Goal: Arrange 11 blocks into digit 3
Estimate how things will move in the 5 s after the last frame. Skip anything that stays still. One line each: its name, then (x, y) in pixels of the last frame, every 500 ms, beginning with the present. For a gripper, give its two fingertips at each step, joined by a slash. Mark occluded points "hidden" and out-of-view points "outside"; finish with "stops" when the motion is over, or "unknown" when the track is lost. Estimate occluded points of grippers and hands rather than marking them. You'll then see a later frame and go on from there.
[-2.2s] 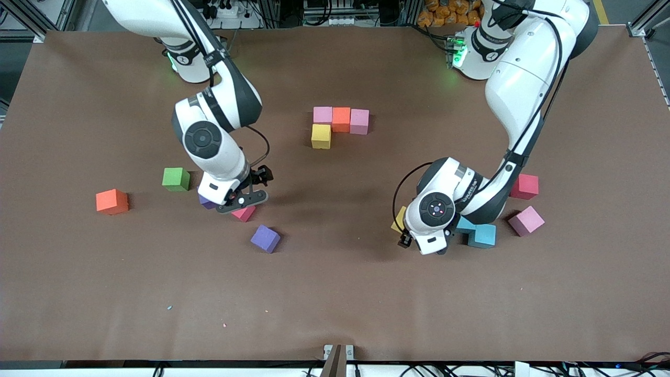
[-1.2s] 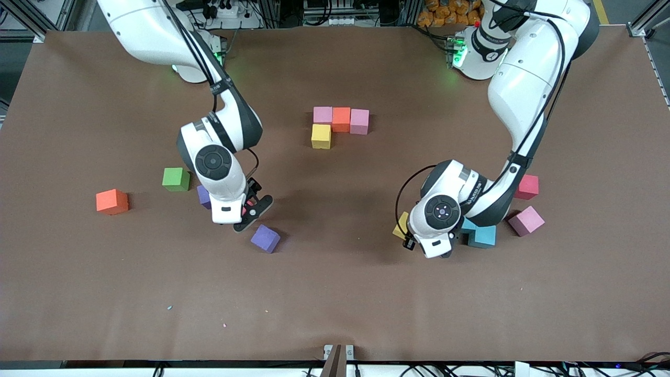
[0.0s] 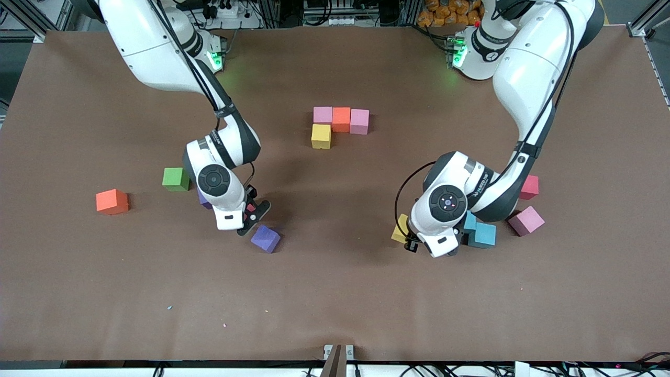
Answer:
red block: (246, 208) (258, 200) (287, 183) (306, 170) (317, 162) (320, 160) (321, 159) (322, 156) stops
yellow block: (404, 228) (405, 227) (406, 227) (406, 227) (407, 226) (408, 226) (409, 225) (411, 225) (410, 225) (404, 223) (396, 217)
robot's left gripper: (409, 240)/(414, 223) (411, 239)/(415, 222) (411, 239)/(416, 221) (411, 238)/(416, 221) (412, 238)/(417, 221) (412, 238)/(417, 220) (414, 238)/(419, 220) (416, 237)/(421, 220) (417, 237)/(420, 219) (409, 233)/(410, 215) (403, 226)/(402, 208)
robot's right gripper: (234, 219)/(249, 203) (247, 210)/(259, 197) (273, 191)/(287, 181) (294, 172)/(311, 167) (310, 161)/(326, 161) (312, 162)/(328, 163) (312, 160)/(328, 162) (313, 158)/(329, 160) (312, 157)/(328, 158) (312, 157)/(328, 158) (304, 153)/(330, 155)

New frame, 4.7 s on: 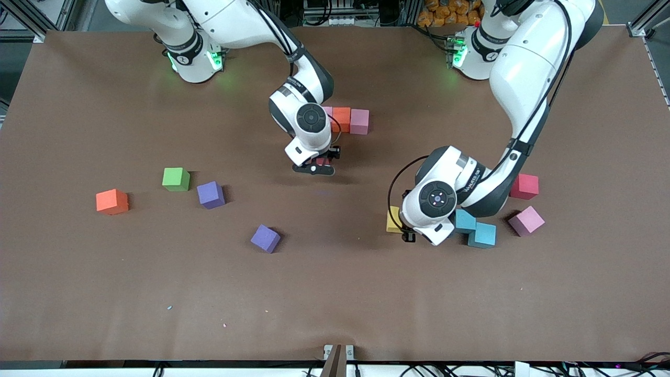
yellow block: (398, 220) (393, 214) (382, 205) (361, 186) (350, 171) (343, 160) (342, 157) stops
purple block: (266, 239) (266, 239) (266, 239) (266, 239) (266, 239) (266, 239) (266, 239) (266, 239) (267, 239) (266, 233) (268, 223)
robot's left gripper: (404, 229)/(404, 211) (403, 223)/(401, 205) (388, 212)/(386, 195) (367, 192)/(364, 175) (354, 174)/(351, 159) (349, 166)/(347, 151) (347, 163)/(345, 148) stops
robot's right gripper: (308, 156)/(329, 158) (301, 151)/(328, 154) (282, 170)/(310, 171) (255, 198)/(283, 203) (248, 211)/(274, 222) (249, 221)/(273, 235) (251, 230)/(275, 244) (251, 233)/(275, 246) (257, 237)/(272, 245) (255, 231)/(271, 237) (262, 224)/(278, 226)

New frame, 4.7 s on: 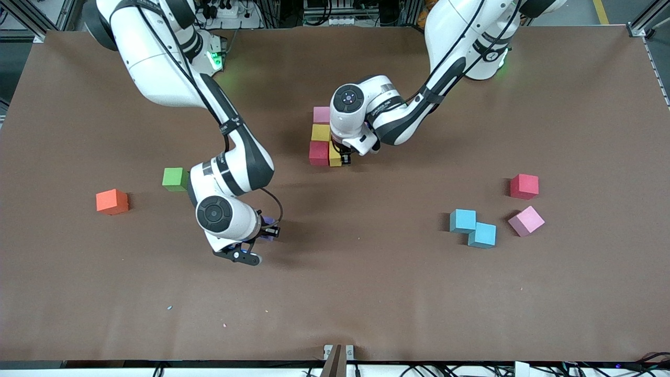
purple block: (266, 228) (271, 217) (276, 207) (285, 199) (293, 195) (309, 187) (317, 179) (318, 177) stops
robot's left gripper: (344, 161)/(343, 145) (344, 160)/(342, 144) (343, 160)/(342, 145) (342, 163)/(341, 139) (340, 158)/(340, 133) (367, 168)/(367, 142) (419, 203)/(417, 175) (443, 220)/(445, 191) (458, 225)/(462, 197) (467, 229)/(466, 200) (465, 231)/(466, 202)
robot's right gripper: (255, 228)/(272, 232) (264, 218)/(280, 217) (266, 208)/(282, 206) (276, 202)/(292, 199) (283, 195)/(298, 191) (299, 188)/(314, 187) (309, 181)/(324, 180) (307, 179)/(322, 179) (313, 176)/(327, 176) stops

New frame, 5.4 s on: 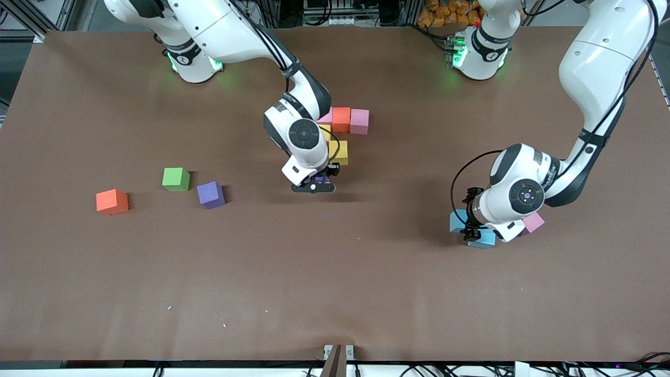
light blue block: (463, 221) (462, 218) (456, 213) (434, 204) (409, 188) (387, 174) (376, 166) (368, 160) (363, 156) stops
robot's left gripper: (464, 231)/(465, 203) (462, 229)/(464, 204) (460, 225)/(462, 209) (436, 214)/(436, 197) (410, 198)/(409, 182) (388, 183)/(386, 168) (374, 173)/(373, 159) (368, 168)/(367, 153) (364, 163)/(364, 149) stops
robot's right gripper: (312, 176)/(327, 176) (310, 176)/(325, 176) (311, 176)/(325, 176) (311, 175)/(326, 175) (305, 172)/(332, 172) (288, 174)/(317, 173) (242, 193)/(271, 189) (206, 204)/(235, 199) (194, 205)/(220, 197) (199, 199)/(225, 191) (202, 199)/(220, 194)

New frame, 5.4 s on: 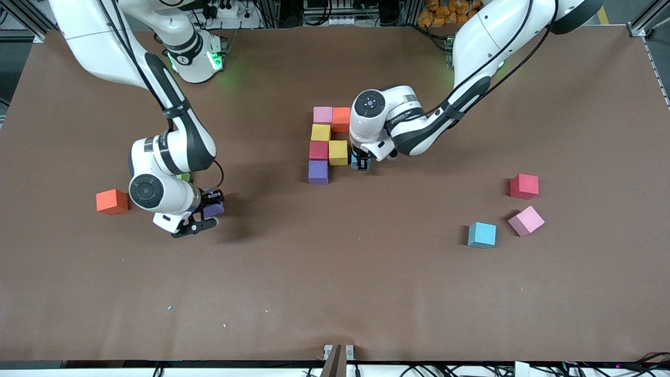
purple block: (210, 204) (220, 206) (239, 205) (271, 196) (295, 191) (301, 196) (307, 201) (311, 201) (313, 199) (315, 196) (316, 194)
robot's left gripper: (361, 166)/(360, 151) (359, 166)/(359, 152) (357, 165)/(357, 151) (357, 165)/(357, 151) (355, 167)/(355, 151) (356, 171)/(356, 147) (352, 168)/(353, 143) (358, 164)/(358, 138) (393, 189)/(391, 161) (426, 208)/(429, 180) (453, 225)/(462, 198)
robot's right gripper: (202, 206)/(217, 201) (204, 209)/(220, 203) (228, 205)/(245, 201) (263, 192)/(280, 189) (289, 182)/(306, 181) (296, 191)/(313, 190) (299, 198)/(315, 198) (303, 200)/(319, 200) (306, 198)/(322, 198) (307, 196)/(323, 196) (310, 193)/(325, 193)

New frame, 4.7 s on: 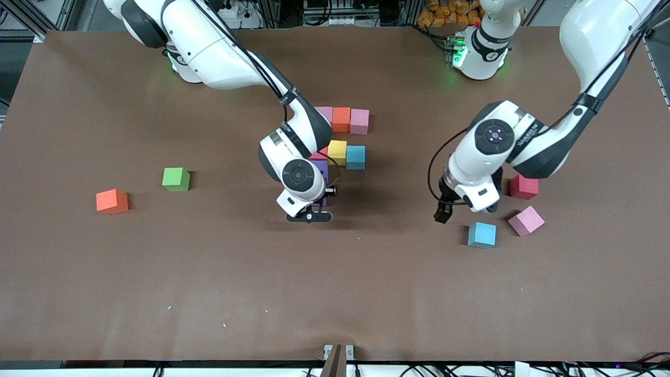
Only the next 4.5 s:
light blue block: (482, 236) (482, 236) (482, 236) (482, 236) (482, 236) (482, 236) (482, 236) (483, 238) (467, 236) (425, 226)
robot's left gripper: (438, 216)/(443, 188) (454, 229)/(469, 204) (469, 231)/(494, 218) (474, 229)/(504, 228) (480, 230)/(510, 235) (473, 230)/(503, 235) (474, 233)/(504, 238) (477, 237)/(496, 240) (467, 240)/(484, 238) (421, 231)/(433, 220)
robot's right gripper: (308, 195)/(324, 195) (310, 193)/(325, 193) (310, 192)/(326, 192) (309, 191)/(325, 191) (305, 190)/(329, 190) (304, 187)/(332, 186) (282, 191)/(312, 188) (236, 195)/(269, 187) (184, 190)/(219, 178) (113, 172)/(149, 156)

